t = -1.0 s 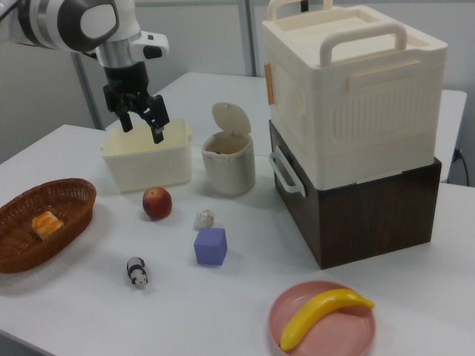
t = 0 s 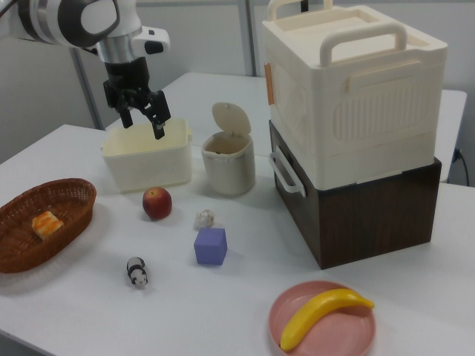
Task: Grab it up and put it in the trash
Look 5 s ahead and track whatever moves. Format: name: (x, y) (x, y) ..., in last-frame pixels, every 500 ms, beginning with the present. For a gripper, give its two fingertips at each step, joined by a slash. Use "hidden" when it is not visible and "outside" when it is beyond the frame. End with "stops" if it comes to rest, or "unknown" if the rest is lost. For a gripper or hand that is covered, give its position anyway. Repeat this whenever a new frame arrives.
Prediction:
crumpled white paper ball: (204, 220) (204, 220) (204, 220) (204, 220) (204, 220) (204, 220) (204, 220) (204, 220) (208, 205) (213, 182) (219, 159)
gripper: (160, 137)/(131, 128) (182, 149)/(154, 141) (193, 166)/(166, 159) (206, 187)/(179, 179) (213, 199)/(186, 191) (216, 213)/(190, 206) (218, 221)/(191, 214) (219, 224)/(192, 217) (211, 225)/(200, 223) (210, 220)/(205, 219) (222, 163)/(218, 162)

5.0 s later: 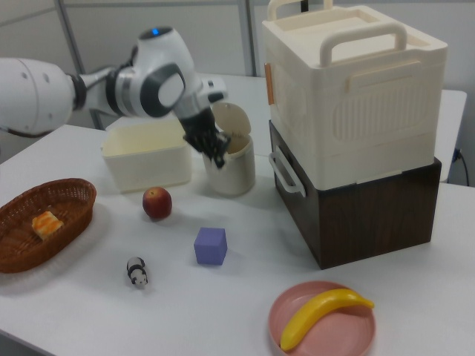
crumpled white paper ball: (218, 161) (225, 146) (232, 131) hidden hidden hidden hidden hidden hidden hidden hidden
gripper: (222, 169)/(218, 168) (228, 141)/(225, 141) (236, 129)/(232, 129) (229, 131)/(226, 131) (226, 143)/(223, 143) (235, 144)/(213, 145) (237, 127)/(210, 129) (203, 116)/(174, 114) (168, 132)/(139, 123) (155, 152)/(125, 142) (155, 153)/(125, 143)

